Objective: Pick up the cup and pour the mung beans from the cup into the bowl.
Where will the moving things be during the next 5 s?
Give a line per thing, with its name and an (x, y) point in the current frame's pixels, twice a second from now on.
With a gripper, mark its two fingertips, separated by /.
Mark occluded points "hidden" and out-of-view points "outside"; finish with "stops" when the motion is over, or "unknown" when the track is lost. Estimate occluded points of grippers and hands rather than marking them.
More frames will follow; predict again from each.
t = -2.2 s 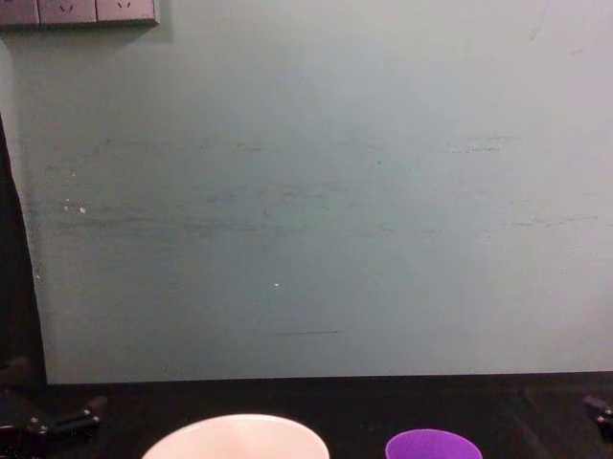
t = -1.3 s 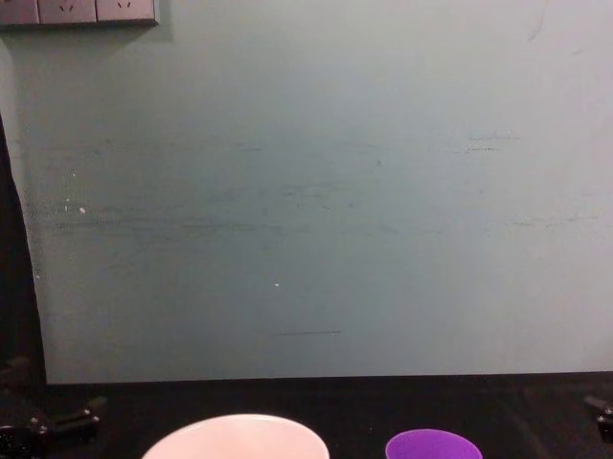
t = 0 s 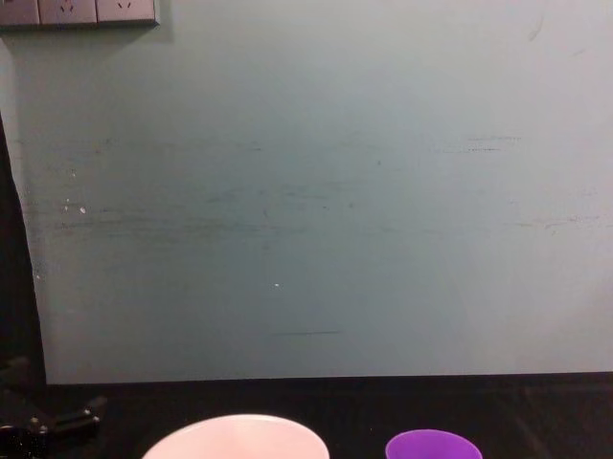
purple plastic cup: (434, 451) (434, 451) (434, 451) (433, 448) (436, 425) (438, 402) (438, 395) stops
robot's right gripper: outside outside outside/(443, 453) outside/(437, 457) (391, 431)/(439, 402) (393, 381)/(441, 356) stops

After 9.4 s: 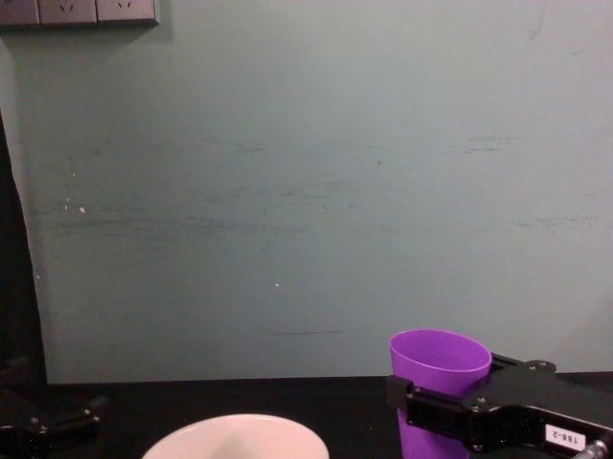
purple plastic cup: (439, 397) (439, 397) (439, 397) (439, 397) (431, 391) (412, 372) (392, 355) (368, 346) (344, 345) (329, 350) (319, 353)
robot's right gripper: (393, 385)/(441, 360) (393, 385)/(441, 360) (393, 385)/(441, 360) (393, 385)/(441, 360) (388, 385)/(436, 357) (366, 365)/(414, 331) (348, 347)/(394, 315) (330, 342)/(373, 301) (305, 361)/(343, 307) (291, 376)/(325, 314) (294, 382)/(322, 314)

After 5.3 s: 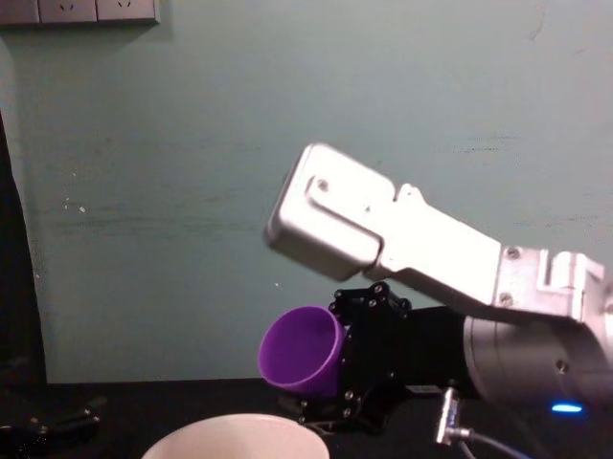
purple plastic cup: (312, 359) (303, 361) (298, 365) (295, 374) (291, 380) (289, 383) (287, 383) (285, 382) stops
robot's right gripper: (287, 400)/(308, 326) (278, 408)/(289, 331) (282, 411)/(284, 334) (282, 425)/(278, 347) (282, 428)/(274, 350) (279, 430)/(266, 352) (283, 432)/(265, 355) (284, 429)/(263, 353) (285, 428)/(261, 354) (282, 428)/(257, 353) (282, 427)/(254, 354)

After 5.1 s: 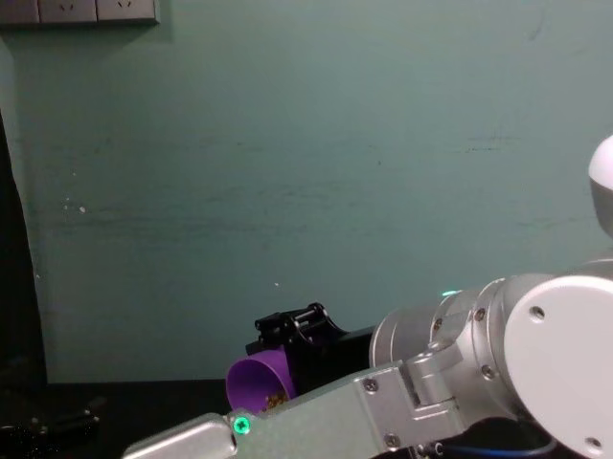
purple plastic cup: (281, 381) (281, 381) (280, 382) (274, 396) (273, 392) (272, 387) (270, 383) (284, 355) (295, 348) (307, 342) (331, 343)
mung beans: (279, 403) (278, 408) (271, 417) (264, 438) hidden hidden hidden hidden hidden hidden hidden
robot's right gripper: (283, 429)/(255, 356) (284, 430)/(254, 357) (282, 432)/(250, 360) (277, 442)/(242, 372) (275, 434)/(240, 366) (278, 432)/(236, 370) (278, 427)/(232, 369) (282, 397)/(251, 328) (286, 378)/(269, 303) (291, 379)/(284, 302) (316, 364)/(322, 290)

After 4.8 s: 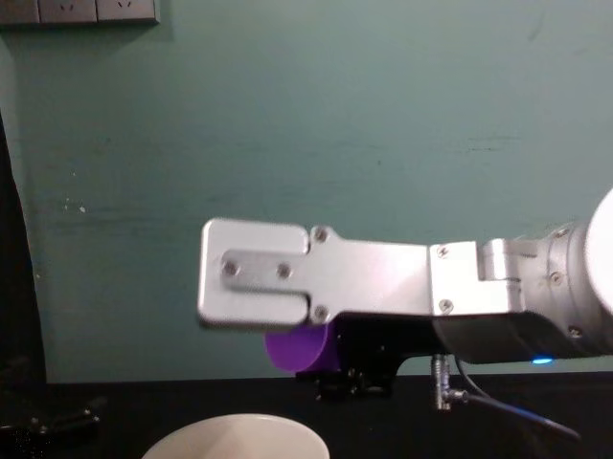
purple plastic cup: (314, 338) (357, 351) (400, 365) (434, 379) (425, 404) (412, 423) (413, 432) (414, 440) (417, 446) stops
robot's right gripper: (304, 375)/(304, 299) (333, 352)/(353, 285) (360, 361)/(397, 317) (400, 369)/(448, 340) (378, 393)/(431, 374) (372, 407)/(423, 388) (373, 432)/(423, 411) (369, 437)/(428, 412) (379, 381)/(450, 356) (480, 316)/(561, 300) (498, 381)/(577, 358)

